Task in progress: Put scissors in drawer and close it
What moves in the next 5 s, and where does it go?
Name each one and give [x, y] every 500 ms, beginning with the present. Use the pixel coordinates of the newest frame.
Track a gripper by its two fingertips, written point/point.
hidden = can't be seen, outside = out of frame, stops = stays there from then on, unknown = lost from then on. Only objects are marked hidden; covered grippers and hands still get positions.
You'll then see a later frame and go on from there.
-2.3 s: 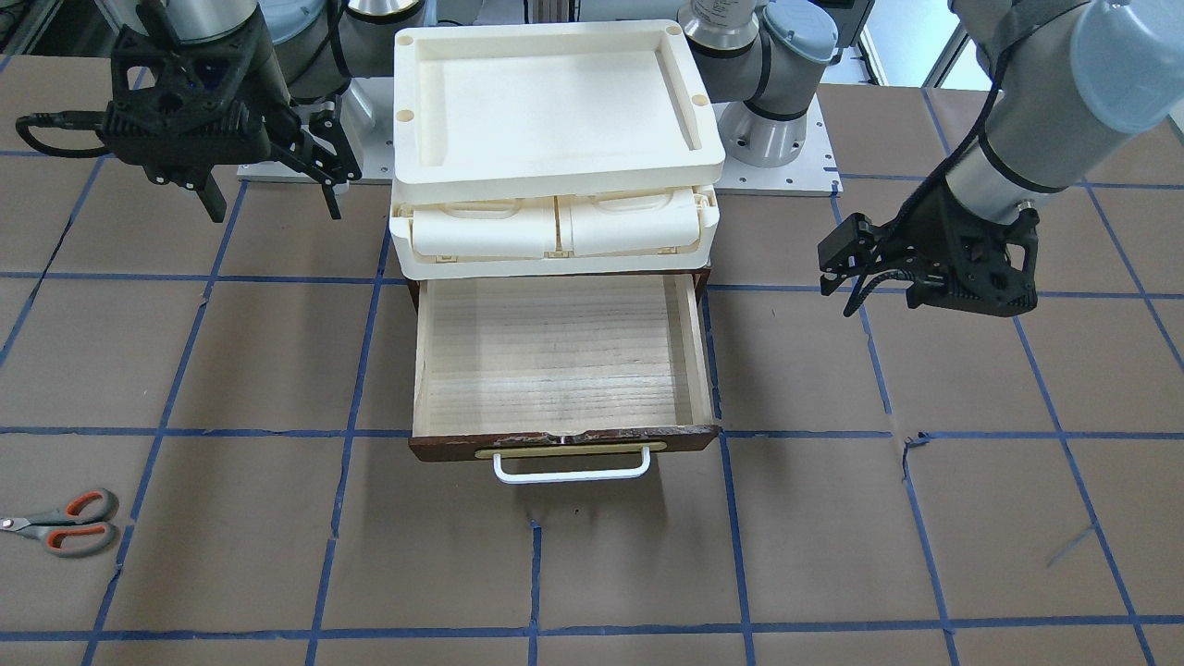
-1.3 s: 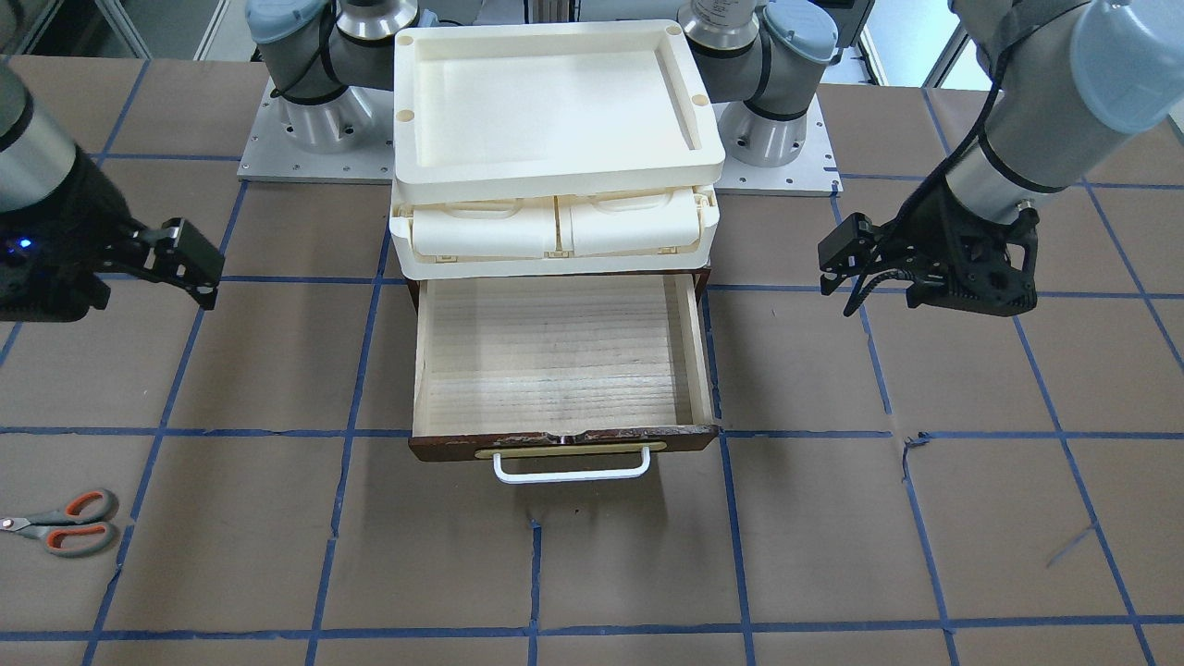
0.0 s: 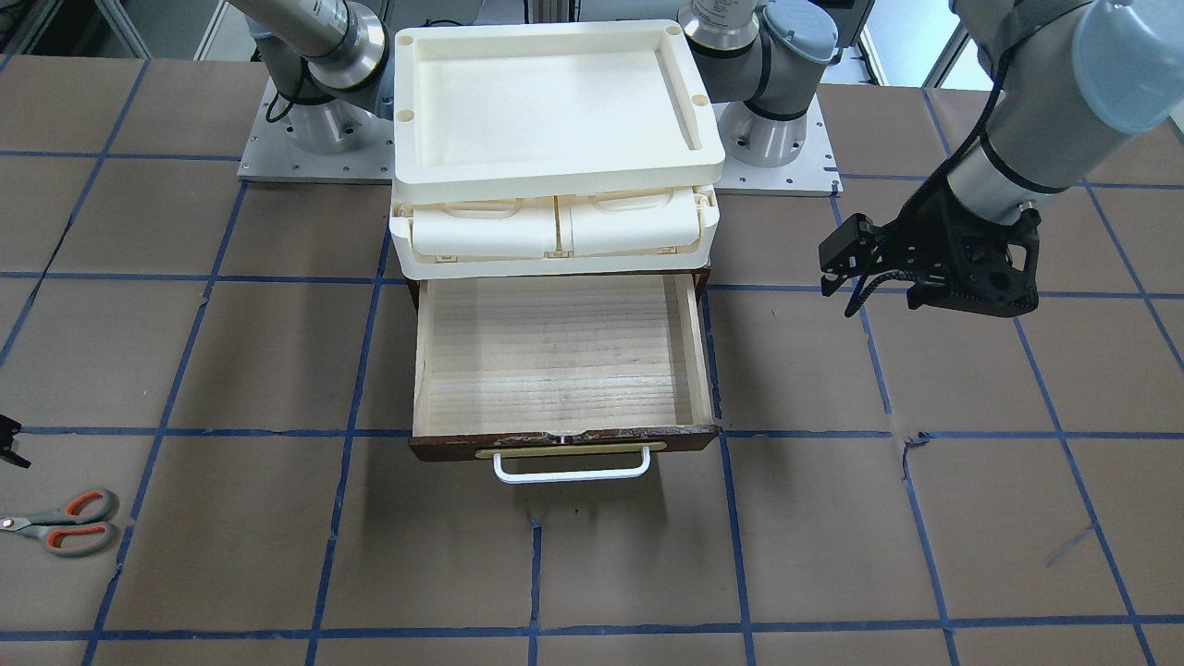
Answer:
orange and grey scissors: [33, 524] [33, 524] [33, 524] [33, 524] [32, 524] [26, 525] [36, 523] [165, 492] [389, 423] [535, 379] [558, 374]
robot's left gripper: [905, 301]/[826, 289] [905, 301]/[826, 289] [903, 301]/[824, 289] [903, 301]/[824, 289] [902, 301]/[823, 289] [905, 301]/[826, 289] [907, 302]/[827, 288] [905, 303]/[826, 288] [905, 303]/[826, 288] [918, 299]/[837, 285] [941, 288]/[858, 286]
robot's right gripper: [22, 469]/outside [40, 487]/[4, 559] [47, 485]/[17, 554] [47, 492]/[17, 556] [43, 506]/[23, 549] [25, 517]/[12, 540] [5, 521]/outside [154, 483]/[134, 508] [400, 418]/[388, 442] [537, 363]/[533, 384] [564, 360]/[562, 381]

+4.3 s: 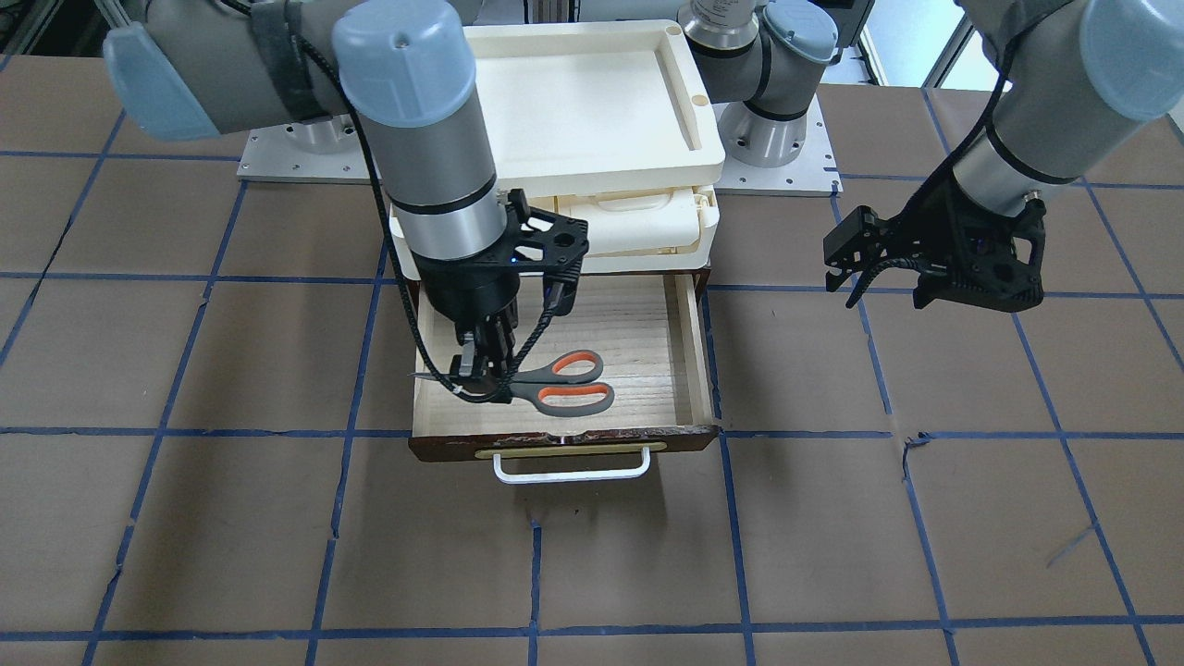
orange and grey scissors: [525, 381] [549, 376] [573, 370] [584, 372] stops
robot's left gripper: [911, 300]/[831, 285] [949, 291]/[864, 283] [924, 287]/[843, 288] [943, 299]/[861, 304] [946, 307]/[863, 312] [951, 313]/[869, 318] [948, 323]/[865, 325] [946, 334]/[864, 336] [956, 379]/[872, 377] [905, 459]/[827, 455] [848, 488]/[780, 487]
robot's right gripper: [504, 378]/[498, 400] [557, 358]/[554, 379] [570, 359]/[568, 379] [575, 367]/[573, 388] [579, 365]/[578, 385] [577, 361]/[576, 382] [576, 361]/[575, 381] [581, 349]/[579, 390] [543, 354]/[521, 428] [397, 345]/[332, 415] [294, 280]/[197, 318]

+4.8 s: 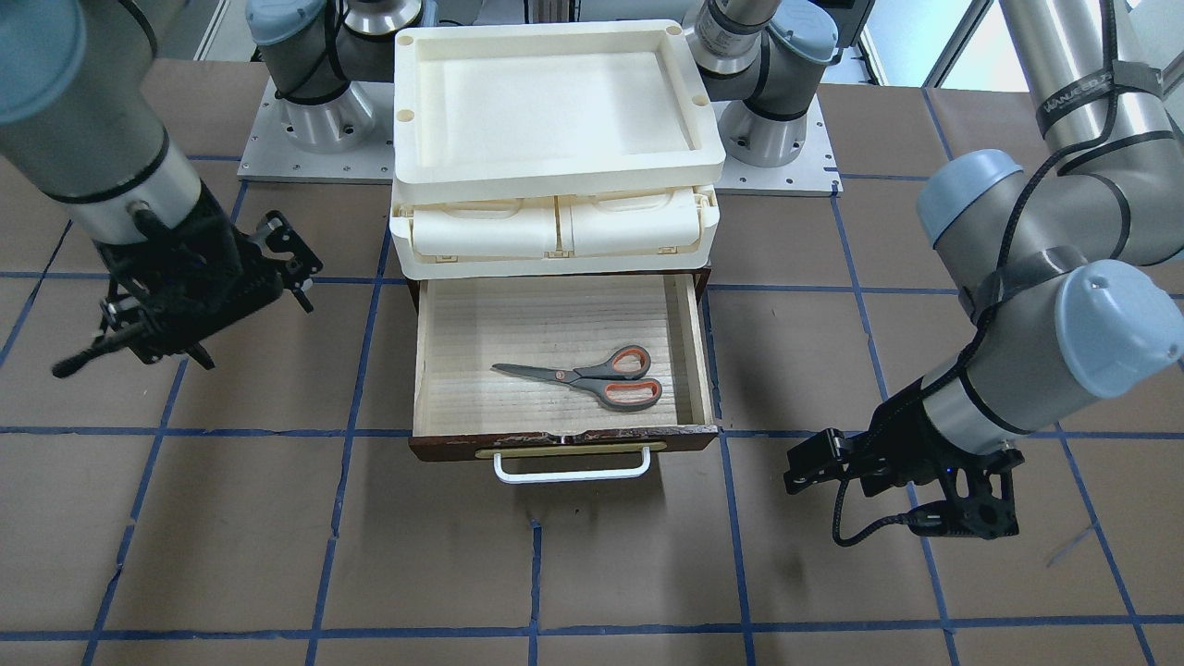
orange and grey scissors: [585, 376] [585, 376] [585, 376] [585, 375] [587, 373] [589, 371] [590, 363] [590, 351] [589, 337] [587, 322] [586, 311]
wooden drawer with white handle: [561, 370] [561, 370] [561, 370] [561, 369] [562, 368] [563, 365] [564, 357] [564, 346] [564, 331] [563, 315] [562, 303]
robot's left gripper: [861, 486]/[791, 484] [811, 488]/[744, 490] [773, 483]/[710, 489] [758, 462]/[698, 471] [752, 445]/[693, 459] [741, 420]/[683, 437] [738, 407]/[680, 424] [738, 394]/[680, 411] [737, 373]/[679, 391] [736, 353]/[677, 370] [732, 335]/[673, 352]
robot's right gripper: [306, 307]/[216, 358] [311, 240]/[209, 253] [308, 230]/[206, 233] [299, 232]/[199, 237] [294, 231]/[195, 234] [308, 239]/[207, 245] [308, 245]/[207, 253] [303, 246]/[203, 253] stops

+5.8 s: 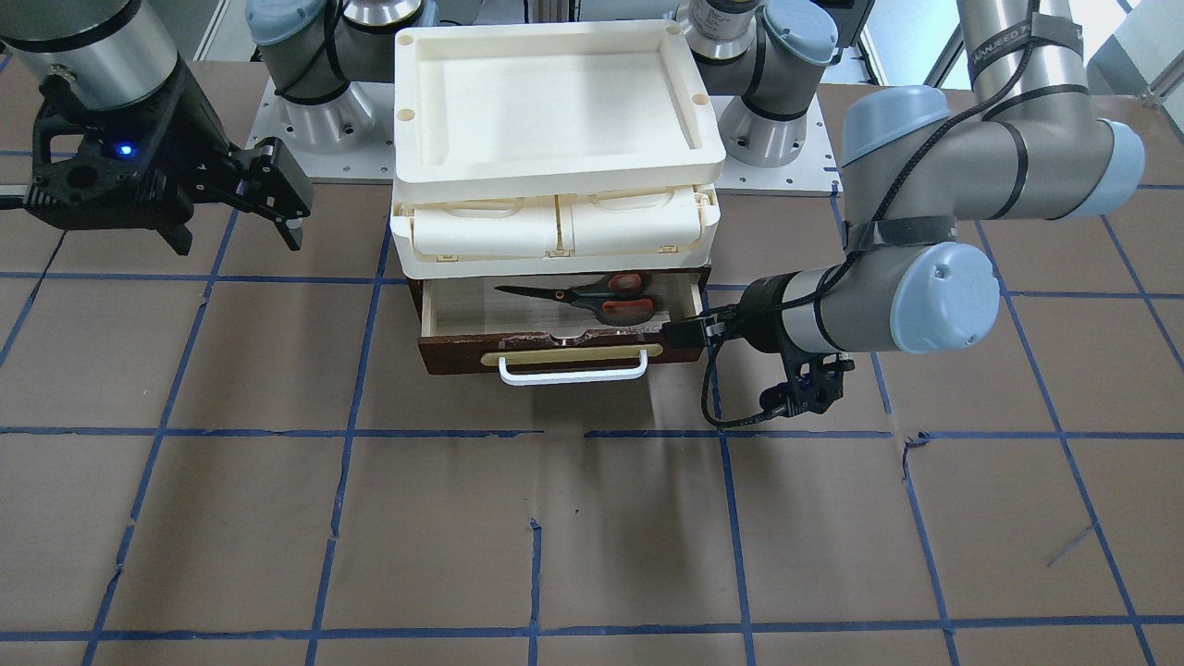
wooden drawer with white handle: [561, 289] [561, 289] [561, 289] [561, 287] [561, 282] [561, 277] [560, 269] [559, 257] [559, 249] stops
robot's left gripper: [727, 312]/[669, 330] [731, 328]/[672, 345] [732, 353]/[673, 368] [726, 335]/[668, 351] [724, 324]/[667, 341] [723, 317]/[666, 333] [722, 306]/[664, 323] [721, 283]/[663, 301] [720, 274]/[662, 291] stops

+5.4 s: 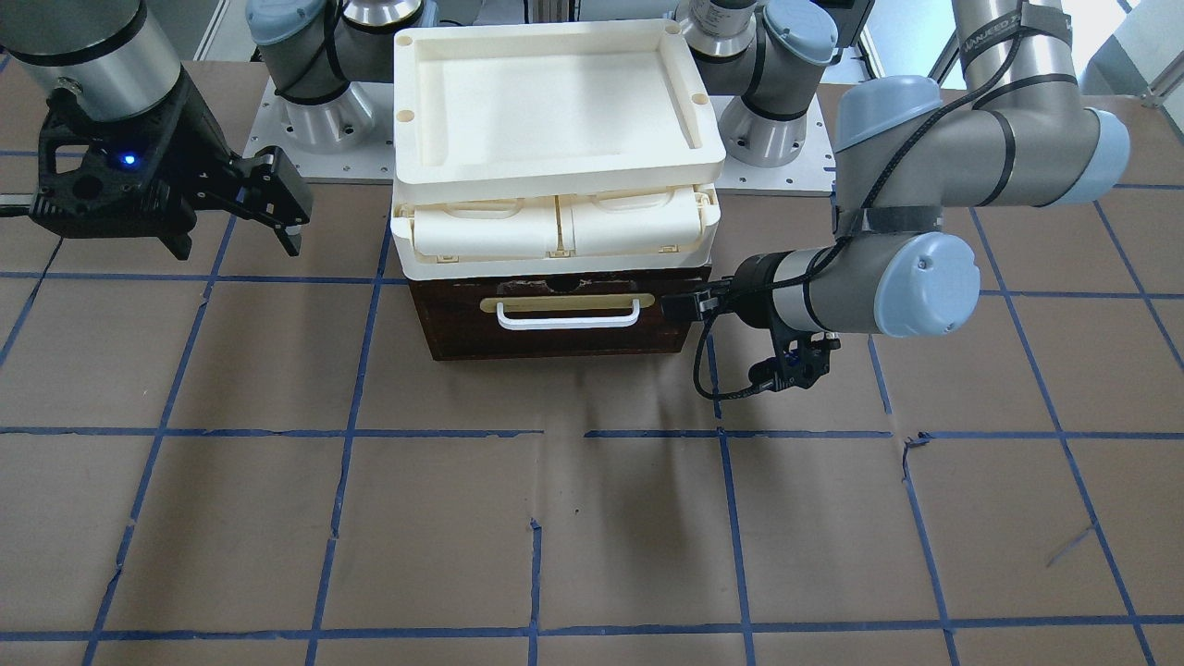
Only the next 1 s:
robot's left gripper: [723, 288]/[665, 304] [803, 364]/[733, 373] [885, 328]/[808, 336]

